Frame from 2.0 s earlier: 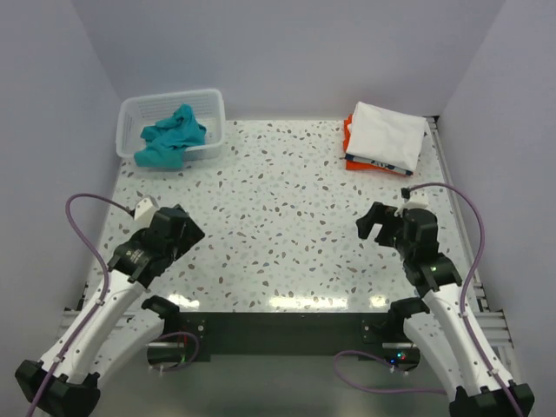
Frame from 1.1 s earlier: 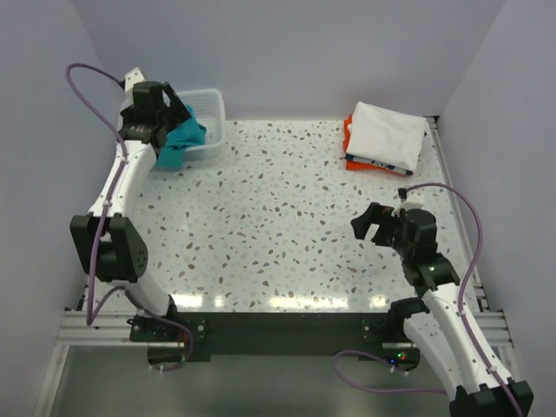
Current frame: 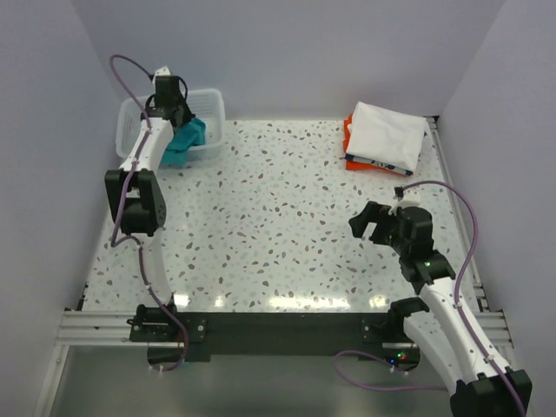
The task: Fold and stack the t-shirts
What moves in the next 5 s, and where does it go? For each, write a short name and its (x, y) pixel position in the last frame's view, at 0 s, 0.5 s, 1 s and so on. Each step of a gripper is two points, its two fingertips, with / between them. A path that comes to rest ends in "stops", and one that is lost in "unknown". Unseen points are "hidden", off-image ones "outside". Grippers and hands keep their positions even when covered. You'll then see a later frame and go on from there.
teal t-shirt: (175, 138) (175, 108) (218, 99) (290, 172) (292, 227) (269, 223) (269, 223) (269, 223) (269, 223) (269, 223) (268, 216)
robot's left gripper: (185, 116)/(186, 116) (164, 57)/(164, 57) (206, 50)/(206, 50) (307, 107)/(307, 107) (229, 174)/(233, 172) (195, 221)/(222, 208) (204, 250)/(228, 236) (198, 244)/(221, 229) (181, 241)/(203, 222) (192, 229)/(205, 219) (201, 212)/(201, 212)
robot's right gripper: (350, 220)/(376, 224) (350, 221)/(376, 224) (351, 221)/(377, 224) (356, 221)/(383, 226) (356, 227)/(383, 233) (341, 235)/(368, 239) (335, 255)/(362, 260) (332, 270)/(356, 274) (345, 271)/(346, 271) (345, 269)/(345, 269) (343, 248)/(344, 248)

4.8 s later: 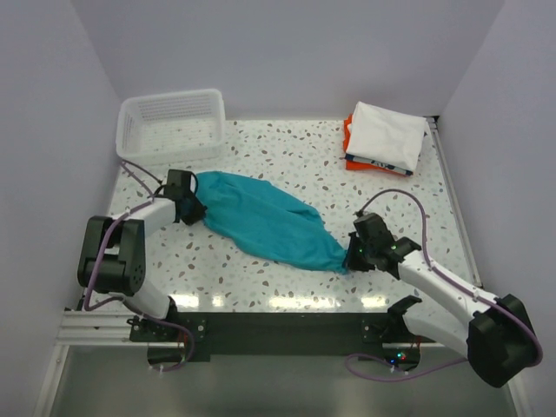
teal t-shirt: (268, 222) (268, 208) (258, 208) (258, 229) (279, 242) (287, 244) (287, 241) (287, 229) (286, 219) stops
robot's left gripper: (203, 216)/(203, 216) (181, 177)/(181, 177) (134, 155)/(134, 155) (133, 164)/(133, 164) (187, 192)/(210, 175) (189, 204)/(213, 188) (211, 236)/(236, 224) (217, 220)/(242, 208) (211, 210)/(235, 198) (194, 254)/(220, 239) (200, 291)/(221, 276)
robot's right gripper: (344, 265)/(344, 265) (354, 215)/(354, 215) (387, 196)/(387, 196) (395, 203)/(396, 203) (361, 191)/(390, 198) (352, 198)/(381, 205) (336, 237)/(363, 242) (331, 215)/(357, 223) (335, 210)/(361, 217) (353, 205)/(380, 214) (352, 212)/(380, 222)

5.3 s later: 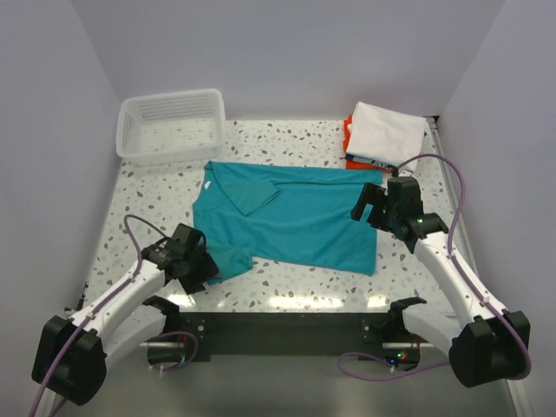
teal t-shirt: (286, 218) (286, 218) (286, 218) (286, 218) (286, 217) (288, 215) (289, 193) (268, 193) (259, 224) (266, 247) (268, 251)
robot's left gripper: (204, 288)/(220, 277) (214, 275)/(214, 275) (213, 270)/(213, 270) (212, 268)/(212, 268) (212, 268)/(212, 268) (211, 258)/(211, 258) (189, 170)/(189, 170) (128, 115)/(128, 115) (67, 130)/(67, 130) (197, 131)/(197, 130) (198, 169)/(223, 158)
robot's right gripper: (353, 212)/(380, 222) (359, 217)/(388, 228) (360, 256)/(387, 271) (361, 269)/(373, 277) (362, 267)/(369, 271) (366, 261)/(367, 261) (392, 193)/(392, 193) (419, 170)/(419, 170) (447, 190)/(447, 190) (373, 187)/(375, 188) (350, 184)/(374, 191)

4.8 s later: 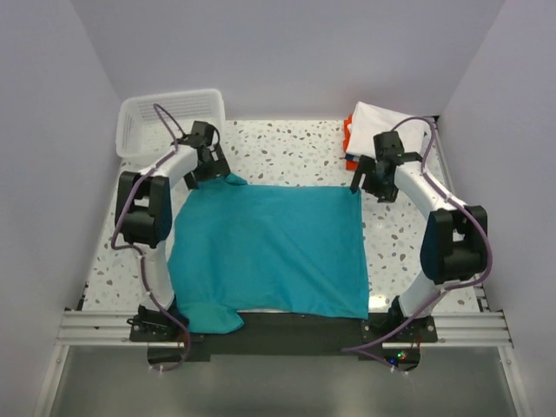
teal t-shirt: (268, 252) (268, 250) (268, 249) (271, 242) (271, 234) (271, 231) (272, 229) (273, 228) (278, 221) stops
robot's left gripper: (199, 186)/(224, 176) (197, 193)/(223, 182) (199, 207)/(224, 197) (199, 201)/(224, 191) (203, 187)/(227, 177) (203, 177)/(228, 167) (200, 231)/(227, 220) (199, 242)/(225, 230) (203, 226)/(229, 215) (192, 278)/(219, 263) (201, 289)/(216, 279)
robot's right gripper: (353, 192)/(377, 200) (347, 190)/(363, 193) (345, 199)/(350, 199) (352, 186)/(355, 186) (356, 179)/(359, 180) (351, 177)/(359, 178) (328, 212)/(356, 214) (330, 236)/(358, 240) (336, 224)/(363, 230) (338, 213)/(365, 220) (337, 215)/(364, 221)

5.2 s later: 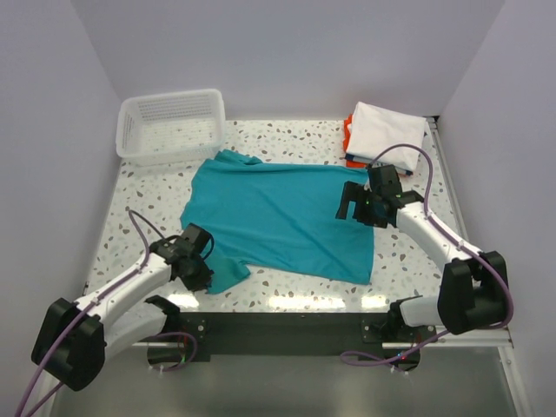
teal t-shirt: (278, 221) (278, 221) (278, 221) (278, 221) (278, 221) (278, 221) (279, 224) (281, 226) (282, 224) (281, 215) (280, 209)
robot's left gripper: (208, 285)/(209, 285) (208, 274)/(208, 274) (203, 273)/(203, 273) (203, 273)/(203, 273) (203, 273)/(203, 273) (203, 273)/(203, 273) (202, 273)/(202, 273) (201, 272)/(201, 272) (204, 259)/(204, 259) (206, 231)/(206, 231) (204, 212)/(204, 212)
robot's right gripper: (337, 216)/(364, 222) (345, 249)/(374, 255) (358, 280)/(378, 289) (358, 280)/(373, 287) (355, 274)/(372, 282) (365, 277)/(370, 279) (369, 283)/(369, 284) (373, 291)/(374, 291) (368, 275)/(368, 275) (363, 246)/(363, 246) (365, 231)/(366, 231)

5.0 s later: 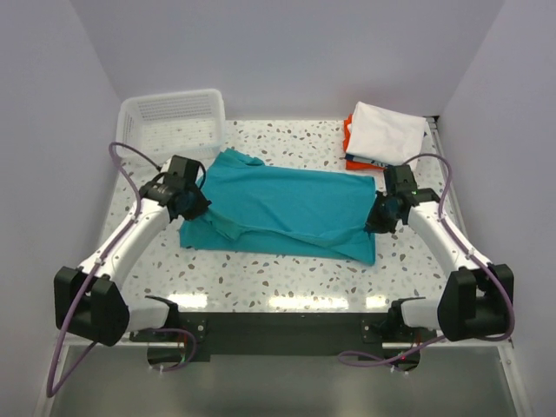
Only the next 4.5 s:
teal t-shirt: (280, 209) (280, 208) (280, 207) (281, 207) (281, 211) (280, 220) (280, 224) stops
robot's left gripper: (205, 210)/(205, 210) (206, 204)/(213, 200) (195, 207)/(220, 193) (202, 238)/(226, 223) (199, 240)/(222, 225) (186, 262)/(209, 244) (190, 251)/(213, 233) (194, 261)/(215, 241) (188, 262)/(209, 241) (186, 264)/(207, 243)
robot's right gripper: (366, 229)/(366, 229) (365, 218)/(366, 218) (350, 201)/(377, 210) (334, 232)/(360, 238) (343, 231)/(369, 239) (343, 250)/(369, 258) (280, 248)/(299, 227) (232, 267)/(236, 240) (229, 260)/(230, 248) (229, 249)/(229, 249)

